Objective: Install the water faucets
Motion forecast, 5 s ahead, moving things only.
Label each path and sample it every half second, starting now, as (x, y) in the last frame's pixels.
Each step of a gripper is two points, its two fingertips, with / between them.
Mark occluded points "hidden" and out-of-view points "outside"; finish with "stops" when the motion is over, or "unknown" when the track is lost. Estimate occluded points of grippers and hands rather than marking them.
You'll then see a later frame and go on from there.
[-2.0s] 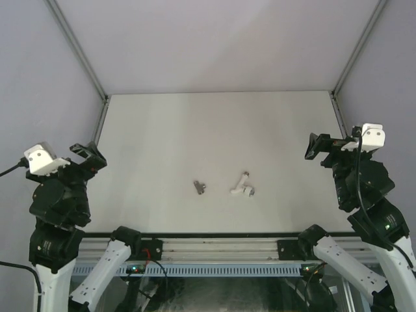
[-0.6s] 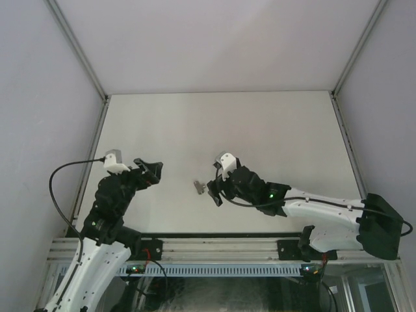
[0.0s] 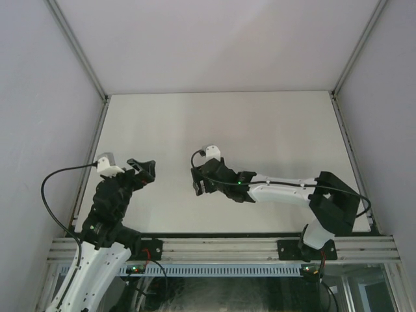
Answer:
metal tee pipe fitting: (200, 187) (200, 187) hidden hidden (201, 188) hidden (198, 189) (201, 175) (215, 166) (213, 179) (210, 191)
robot's left gripper: (134, 169)/(153, 161) (133, 171)/(151, 162) (135, 172)/(153, 164) (141, 172)/(159, 164) (152, 171)/(169, 166) (144, 171)/(162, 164) (144, 171)/(163, 165) (156, 164)/(172, 164) (182, 158)/(194, 176) (197, 167)/(200, 195) (205, 178)/(204, 199)
robot's right gripper: (195, 185)/(212, 178) (192, 193)/(208, 186) (198, 190)/(209, 184) (209, 192)/(218, 182) (202, 189)/(211, 179) (200, 193)/(209, 186) (202, 190)/(206, 188) (203, 174)/(205, 173) (223, 167)/(224, 166) (222, 182)/(222, 181) (215, 193)/(215, 192)

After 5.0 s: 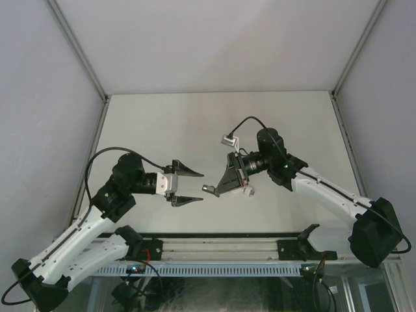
robot's left gripper: (204, 177)/(203, 198) (208, 189)/(207, 200) (207, 193)/(206, 196) (205, 184)/(205, 189) (207, 187)/(207, 192) (208, 187)/(208, 192) (208, 187)/(208, 192) (208, 188)/(208, 193) (208, 184)/(207, 202) (210, 186)/(209, 200) (209, 187)/(209, 193)
robot's right gripper: (215, 192)/(215, 192) (210, 195)/(210, 195) (209, 195)/(209, 195) (209, 195)/(212, 183) (212, 192)/(216, 176) (213, 197)/(215, 180) (212, 194)/(213, 183) stops

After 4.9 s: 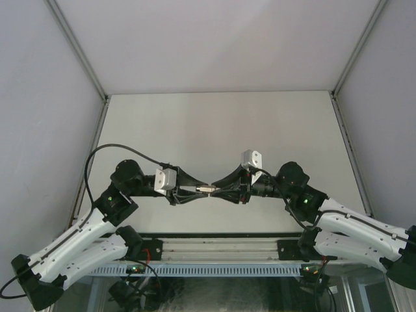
metal tee pipe fitting: (206, 189) (205, 189) (205, 189) (204, 184) (207, 178) (202, 172) (186, 168) (192, 172) (204, 176) (206, 180) (206, 184)
white plastic faucet: hidden hidden hidden (242, 186) (242, 186) (241, 186) (231, 186) (224, 185) stops
robot's left gripper: (208, 186)/(208, 195) (210, 186)/(210, 194) (210, 187)/(210, 192) (208, 180)/(208, 186) (208, 176)/(210, 180) (206, 171)/(208, 174) (183, 165)/(186, 167) (192, 171)/(194, 172) (205, 177)/(207, 178) (206, 182)/(208, 182) (206, 183)/(208, 184)
robot's right gripper: (211, 189)/(212, 184) (210, 190)/(211, 184) (210, 189)/(211, 183) (226, 168)/(235, 155) (248, 175)/(260, 182) (243, 175)/(255, 182) (206, 181)/(217, 178) (221, 171)/(233, 169) (228, 182)/(239, 185) (225, 181)/(234, 186) (223, 180)/(231, 185)

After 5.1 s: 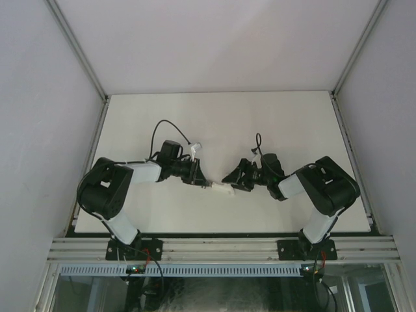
robot's left gripper: (206, 183)/(208, 184) (207, 183)/(208, 183) (207, 183)/(209, 183) (207, 182)/(209, 183) (208, 185)/(210, 186) (210, 186)/(212, 186) (210, 187)/(211, 187) (209, 188)/(211, 188) (208, 184)/(210, 185) (213, 173)/(215, 173) (213, 179)/(214, 179)
robot's right gripper: (223, 180)/(230, 184) (219, 178)/(224, 181) (220, 176)/(225, 180) (227, 176)/(237, 181) (232, 172)/(241, 175) (224, 179)/(231, 180) (222, 178)/(228, 180) (215, 182)/(219, 185) (233, 176)/(242, 179) (228, 203)/(239, 206) (221, 195)/(231, 201)

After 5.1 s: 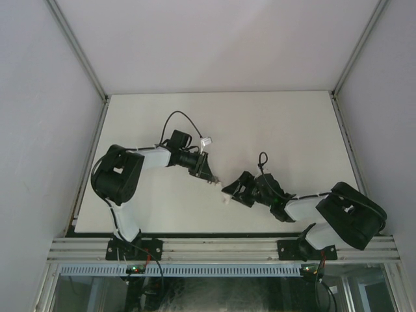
metal tee pipe fitting: (213, 179) (213, 183) (213, 185) (213, 185) (213, 184) (213, 180) (212, 183) (215, 185) (211, 192) (210, 197) (210, 200)
white plastic faucet: (228, 192) (232, 185) (233, 186) (233, 184) (233, 181) (233, 180) (234, 183) (230, 187) (230, 186) (230, 188) (231, 191)
robot's left gripper: (213, 179)/(215, 180) (214, 184)/(216, 185) (215, 185)/(216, 186) (215, 185)/(216, 186) (214, 185)/(216, 186) (215, 180)/(216, 181) (212, 183)/(214, 184) (217, 185)/(219, 186) (212, 190)/(214, 191) (213, 198)/(215, 198) (214, 198)/(216, 199)
robot's right gripper: (223, 189)/(233, 196) (227, 180)/(237, 186) (227, 184)/(235, 189) (228, 183)/(232, 186) (225, 181)/(231, 184) (230, 178)/(237, 181) (233, 172)/(241, 175) (226, 178)/(233, 179) (233, 180)/(241, 181) (227, 184)/(234, 184) (224, 187)/(229, 187)

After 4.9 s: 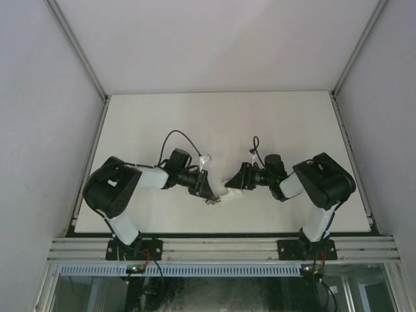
metal tee pipe fitting: (211, 200) (210, 199) (209, 199) (209, 195) (209, 190) (209, 188) (210, 191) (212, 188) (211, 187) (209, 186) (207, 186)
robot's left gripper: (214, 198)/(216, 199) (213, 197)/(215, 197) (212, 196)/(214, 197) (211, 178)/(212, 179) (212, 180)/(212, 183) (212, 183)/(212, 185) (214, 185)/(213, 188) (215, 184)/(215, 187) (220, 189)/(218, 192) (217, 192)/(216, 195) (209, 182)/(211, 185)
robot's right gripper: (225, 185)/(230, 185) (229, 187)/(237, 188) (230, 191)/(236, 191) (238, 188)/(247, 181) (224, 197)/(231, 178) (216, 193)/(223, 173) (213, 195)/(217, 178) (214, 190)/(216, 184) (218, 192)/(219, 186) (218, 200)/(225, 169) (243, 165)/(260, 153)

